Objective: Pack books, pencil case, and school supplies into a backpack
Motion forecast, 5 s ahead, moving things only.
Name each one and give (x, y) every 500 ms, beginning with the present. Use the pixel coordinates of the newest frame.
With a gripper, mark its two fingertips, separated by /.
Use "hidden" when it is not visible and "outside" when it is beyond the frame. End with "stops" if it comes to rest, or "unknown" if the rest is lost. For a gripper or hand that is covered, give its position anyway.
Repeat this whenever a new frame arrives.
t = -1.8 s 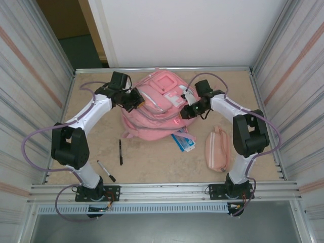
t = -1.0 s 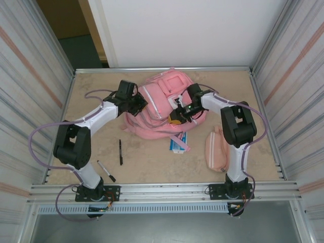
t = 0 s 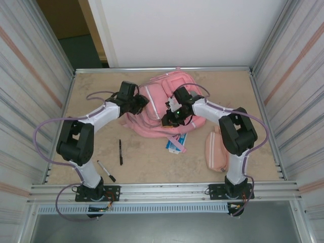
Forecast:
robot's left gripper: (147, 105)/(149, 102) (151, 112)/(157, 110) (157, 122)/(163, 122) (159, 127)/(166, 126) (160, 126)/(166, 126) (162, 123)/(166, 123) (167, 123)/(170, 122) (166, 127)/(170, 127) (169, 128)/(169, 128) (170, 125)/(170, 125) (166, 125)/(166, 125)
robot's right gripper: (161, 124)/(164, 125) (170, 116)/(176, 117) (180, 114)/(186, 113) (180, 114)/(186, 114) (178, 118)/(185, 118) (175, 119)/(181, 118) (175, 121)/(181, 121) (176, 120)/(182, 120) (179, 120)/(186, 122) (177, 113)/(183, 119) (175, 116)/(175, 116)

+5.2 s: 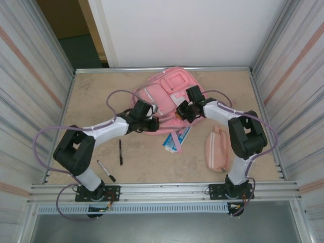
pink backpack: (169, 101) (174, 101) (179, 102) (180, 102) (176, 102) (166, 104) (166, 105) (166, 105) (168, 104) (170, 105) (173, 105)
blue and white stationery packet: (178, 137) (182, 135) (183, 135) (183, 135) (185, 134) (192, 130) (198, 128) (199, 126) (206, 121) (211, 118) (217, 115)
robot's left gripper: (159, 125)/(159, 125) (168, 124)/(168, 124) (180, 123)/(180, 123) (180, 125)/(180, 125) (158, 120)/(158, 120) (170, 123)/(170, 123) (176, 124)/(176, 124) (174, 127)/(174, 127) (163, 127)/(163, 127) (183, 125)/(183, 125) (176, 126)/(176, 126)
robot's right gripper: (178, 113)/(178, 113) (188, 105)/(191, 109) (190, 114)/(194, 121) (182, 117)/(183, 118) (186, 116)/(186, 116) (189, 111)/(193, 116) (188, 114)/(193, 121) (182, 119)/(182, 120) (189, 112)/(192, 118) (189, 117)/(193, 124) (184, 121)/(184, 122)

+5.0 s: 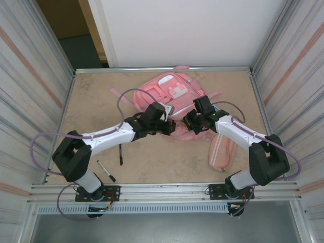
pink backpack: (173, 105) (171, 106) (168, 107) (167, 107) (166, 107) (166, 107) (165, 108) (164, 108) (162, 108) (159, 109) (156, 109)
robot's left gripper: (176, 125)/(176, 125) (146, 112)/(146, 112) (139, 111)/(143, 109) (161, 119)/(168, 124) (176, 110)/(183, 125) (178, 116)/(178, 116) (163, 92)/(163, 92) (164, 94)/(164, 94) (163, 110)/(163, 111) (158, 111)/(161, 114) (170, 132)/(175, 135)
robot's right gripper: (184, 121)/(184, 122) (181, 121)/(181, 122) (171, 121)/(175, 126) (192, 115)/(201, 119) (217, 121)/(233, 129) (210, 129)/(226, 136) (195, 136)/(212, 142) (195, 137)/(211, 143) (209, 131)/(224, 141) (214, 121)/(228, 130) (215, 107)/(225, 112)

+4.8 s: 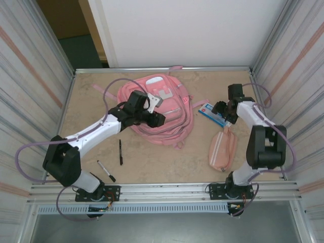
pink backpack: (156, 109) (156, 109) (156, 109) (160, 119) (164, 126) (161, 123) (155, 116) stops
blue and white stationery packet: (215, 115) (214, 114) (199, 117) (199, 136) (201, 148) (195, 149) (185, 147) (186, 147) (183, 147) (182, 147) (186, 142)
robot's left gripper: (161, 117)/(166, 120) (172, 144)/(177, 148) (171, 140)/(176, 143) (172, 141)/(177, 144) (170, 141)/(175, 144) (150, 122)/(156, 122) (157, 122)/(163, 123) (183, 142)/(187, 144) (185, 147)/(189, 148) (188, 148)/(191, 149) (181, 125)/(185, 129)
robot's right gripper: (216, 110)/(228, 117) (214, 109)/(221, 113) (191, 116)/(198, 122) (185, 141)/(194, 146) (191, 156)/(201, 161) (197, 148)/(208, 155) (193, 144)/(202, 151) (198, 140)/(205, 146) (193, 139)/(198, 143) (190, 140)/(190, 140) (194, 132)/(194, 132)

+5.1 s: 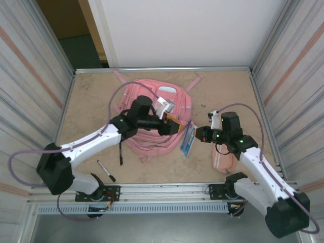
pink backpack: (155, 116) (155, 116) (155, 116) (155, 116) (155, 116) (155, 116) (155, 116) (155, 116) (156, 116) (161, 116) (169, 120)
blue and white stationery packet: (189, 139) (187, 134) (182, 143) (179, 143) (178, 132) (190, 124) (209, 130) (209, 133) (206, 136) (201, 136) (189, 134)
robot's left gripper: (178, 122)/(182, 127) (176, 130)/(178, 136) (184, 138)/(181, 149) (177, 147)/(177, 147) (175, 142)/(175, 143) (168, 129)/(169, 139) (156, 130)/(158, 141) (151, 125)/(154, 135) (155, 129)/(156, 138) (167, 121)/(167, 121) (176, 103)/(177, 103)
robot's right gripper: (194, 130)/(194, 130) (194, 127)/(194, 126) (184, 139)/(184, 139) (188, 136)/(192, 130) (181, 144)/(185, 137) (185, 134)/(185, 134) (209, 133)/(209, 134) (208, 138)/(209, 138) (206, 140)/(207, 140) (202, 140)/(202, 140) (187, 136)/(187, 136)

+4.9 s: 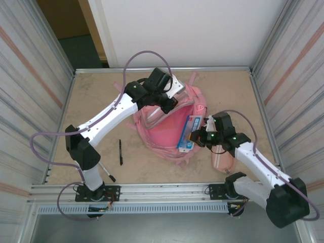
pink backpack: (169, 120) (166, 120) (164, 119) (166, 119) (167, 119) (159, 109) (152, 106) stops
peach pencil case: (225, 151) (225, 151) (225, 151) (225, 151) (225, 151) (225, 151) (225, 151) (212, 145) (200, 139) (202, 139) (203, 138)
robot's left gripper: (176, 103)/(176, 103) (182, 103)/(183, 103) (177, 98)/(177, 98) (178, 95)/(178, 95) (179, 97)/(179, 97) (174, 105)/(174, 105) (180, 113)/(186, 119) (176, 135)/(182, 138) (176, 141)/(183, 143) (189, 147)/(196, 150) (193, 146)/(196, 147)
robot's right gripper: (188, 136)/(188, 136) (176, 115)/(176, 115) (161, 100)/(163, 104) (166, 104)/(171, 111) (182, 118)/(188, 124) (220, 125)/(230, 133) (223, 147)/(229, 154) (207, 143)/(213, 149) (197, 132)/(204, 140) (214, 138)/(221, 146) (204, 144)/(210, 149)

